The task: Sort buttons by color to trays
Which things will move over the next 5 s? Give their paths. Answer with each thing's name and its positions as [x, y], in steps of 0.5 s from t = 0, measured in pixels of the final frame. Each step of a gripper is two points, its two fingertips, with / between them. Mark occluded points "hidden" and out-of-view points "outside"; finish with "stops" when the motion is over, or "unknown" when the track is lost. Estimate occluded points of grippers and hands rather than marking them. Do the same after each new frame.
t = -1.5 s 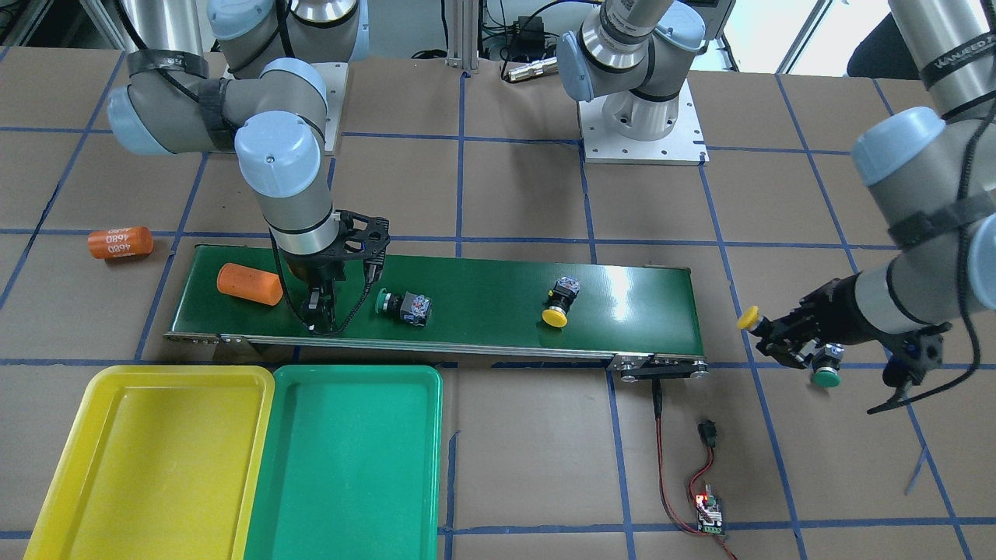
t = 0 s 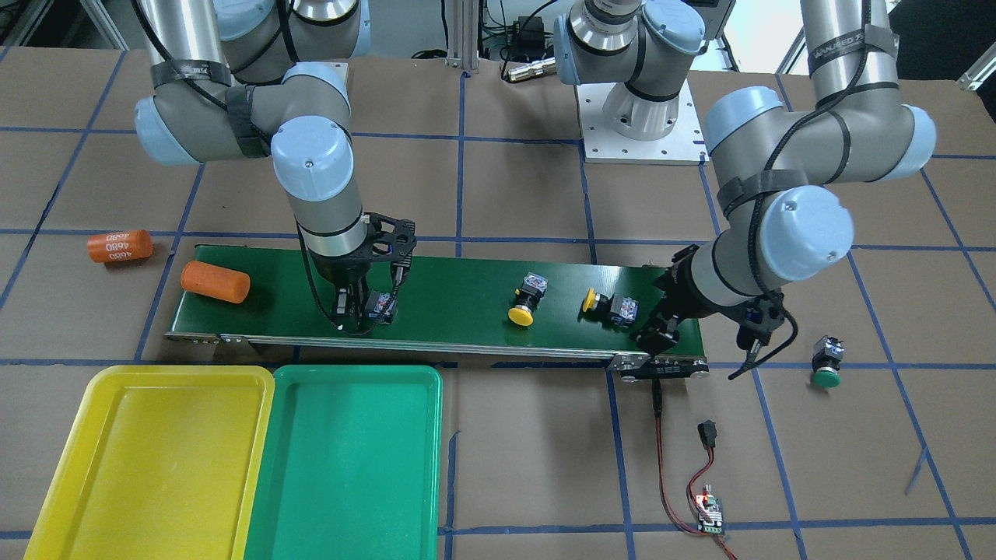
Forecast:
orange cylinder: [215, 282] [203, 280] [191, 279] [175, 278] [149, 278] [146, 275] [143, 272] stops
green push button: [370, 306] [352, 348] [333, 390] [318, 431] [313, 464] stops
yellow push button: [528, 300] [517, 300] [506, 299] [495, 298] [484, 297] [474, 296] [464, 296] [453, 296] [442, 295] [431, 295] [420, 294]
yellow push button: [610, 306] [599, 306] [589, 305] [578, 305] [568, 305] [557, 304] [547, 303] [536, 303] [526, 303] [515, 302] [505, 302]
green push button: [826, 362] [826, 362] [826, 362] [826, 362] [825, 362] [813, 362] [802, 362] [712, 330] [644, 307] [633, 309] [621, 311]
robot's left gripper: [657, 290]/[637, 337] [807, 313]/[767, 343] [890, 343]/[835, 342] [873, 354]/[821, 342] [852, 358]/[814, 347] [842, 360]/[822, 355] [815, 359]/[794, 351] [708, 322]/[689, 309] [656, 308]/[641, 293] [645, 315]/[631, 299] [656, 314]/[626, 282]
robot's right gripper: [362, 286]/[356, 329] [348, 308]/[345, 326] [325, 363]/[319, 382] [311, 417]/[304, 441] [317, 388]/[300, 445] [307, 323]/[298, 375] [309, 286]/[303, 334] [314, 293]/[280, 337] [319, 304]/[260, 329] [341, 293]/[279, 303] [347, 295]/[285, 301]

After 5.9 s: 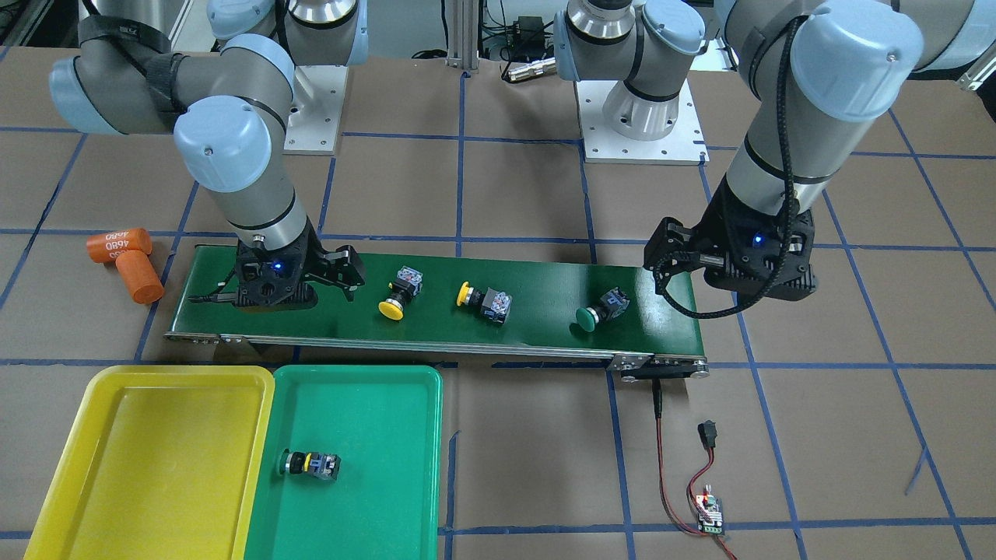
yellow push button: [400, 292] [390, 292] [380, 292] [367, 292] [354, 292] [333, 305] [308, 325] [283, 346] [221, 378] [141, 412] [111, 424]
yellow push button: [484, 302] [474, 301] [464, 300] [452, 300] [439, 299] [427, 298] [416, 298] [405, 297] [394, 296] [383, 296] [369, 295]
green push button: [602, 310] [593, 309] [584, 308] [571, 308] [558, 308] [546, 307] [535, 306] [524, 305] [514, 305] [503, 304] [490, 303]
robot's left gripper: [733, 305]/[660, 291] [750, 294]/[677, 298] [749, 293]/[676, 299] [752, 294]/[679, 301] [756, 294]/[683, 304] [760, 292]/[686, 303] [758, 291]/[685, 302] [759, 293]/[686, 306] [765, 298]/[691, 312] stops
robot's right gripper: [349, 297]/[288, 302] [349, 298]/[288, 302] [353, 302]/[293, 302] [361, 300]/[302, 298] [364, 302]/[306, 300] [358, 306]/[315, 305] [348, 310]/[325, 309] [322, 339]/[300, 339] [226, 395]/[201, 397] [140, 427]/[113, 433] [120, 432]/[95, 437]

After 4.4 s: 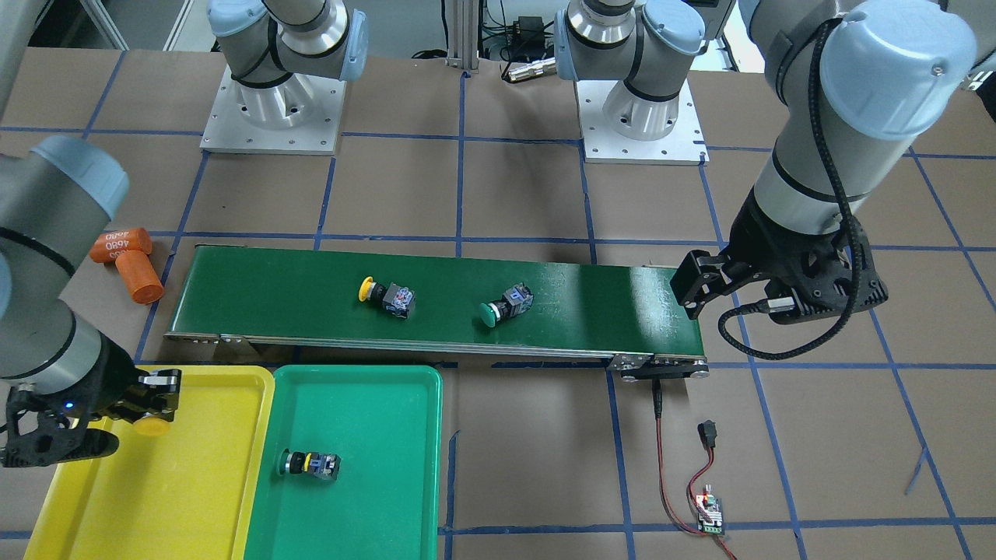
yellow push button: [152, 409] [110, 422] [116, 431] stops
yellow push button: [386, 296] [372, 295] [360, 294] [349, 294] [337, 293] [326, 292] [314, 292] [304, 292] [296, 296] [282, 315] [224, 364]
green push button: [506, 305] [493, 303] [480, 303] [469, 303] [458, 302] [447, 302] [435, 302] [424, 301] [414, 300] [405, 300] [393, 300]
robot's right gripper: [153, 423]/[126, 428] [121, 432]/[96, 437] [126, 432]/[77, 441] [186, 364]/[114, 377] [258, 267]/[194, 283] [280, 237]/[231, 261] [271, 252]/[231, 285] [281, 270]/[246, 306] [298, 289]/[268, 325] [290, 305]/[277, 320] [252, 342]/[236, 358]

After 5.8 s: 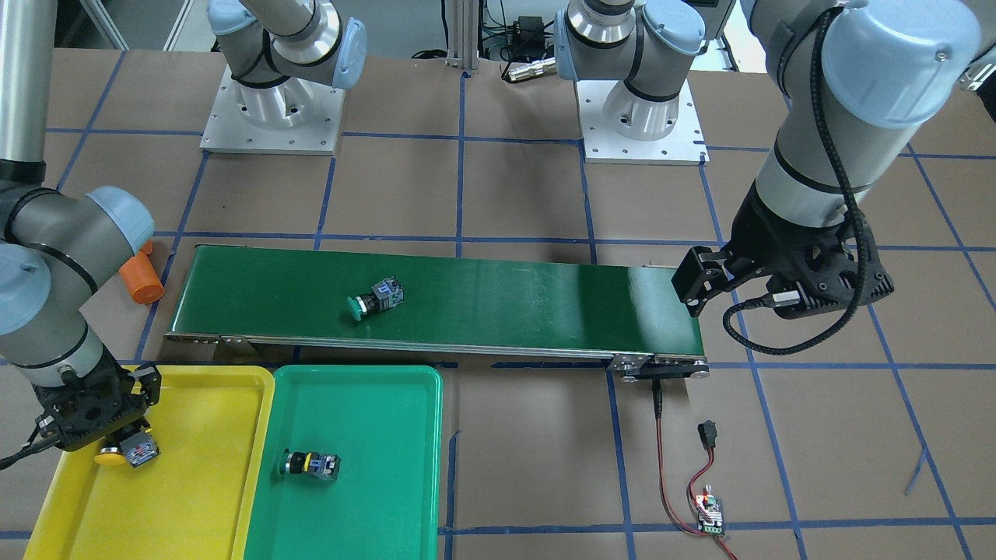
green push button: [375, 299] [364, 298] [352, 297] [341, 297] [330, 297] [319, 296] [309, 296] [299, 296] [290, 296] [293, 314] [310, 348]
robot's right gripper: [144, 427]/[117, 442] [157, 393]/[90, 429] [193, 312]/[132, 352] [231, 267]/[194, 314] [258, 273]/[237, 323] [274, 279]/[257, 328] [278, 279]/[262, 328] [291, 276]/[279, 325] [289, 280]/[279, 323] [271, 303]/[266, 321] [272, 357]/[267, 377]

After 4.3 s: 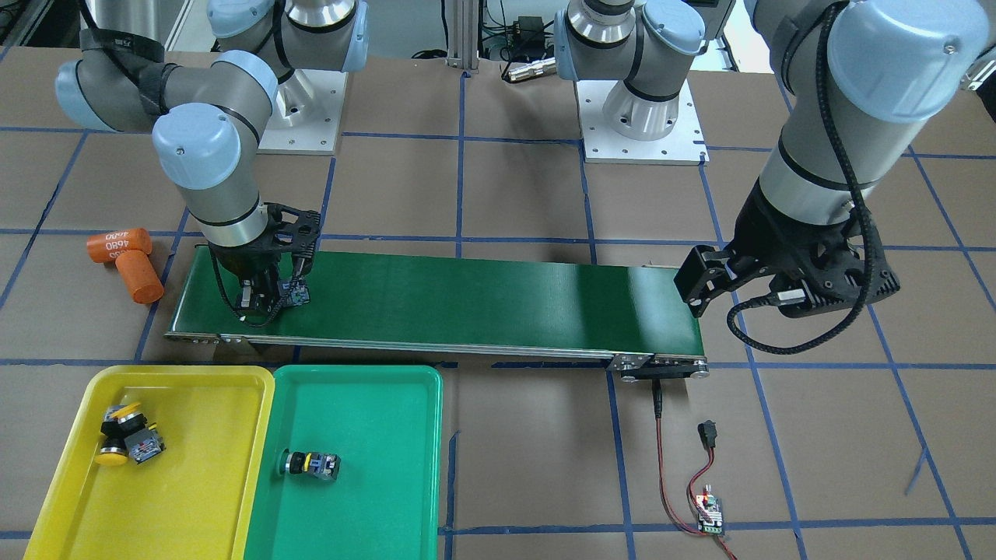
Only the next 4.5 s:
green push button: [285, 297] [302, 332] [319, 366] [331, 392] stops
robot's left gripper: [770, 296]/[695, 311] [769, 297]/[695, 312] [769, 298]/[694, 313] [769, 298]/[694, 313] [768, 298]/[694, 313] [773, 298]/[698, 314] [778, 298]/[702, 314] [780, 297]/[703, 314] [782, 298]/[705, 314] [791, 297]/[713, 314]
robot's right gripper: [277, 289]/[271, 319] [265, 326]/[260, 345] [295, 382]/[291, 402] [317, 383]/[309, 421] [311, 359]/[286, 416] [292, 287]/[257, 348] [291, 233]/[234, 287] [307, 223]/[227, 249] [309, 219]/[230, 221] [312, 219]/[234, 218]

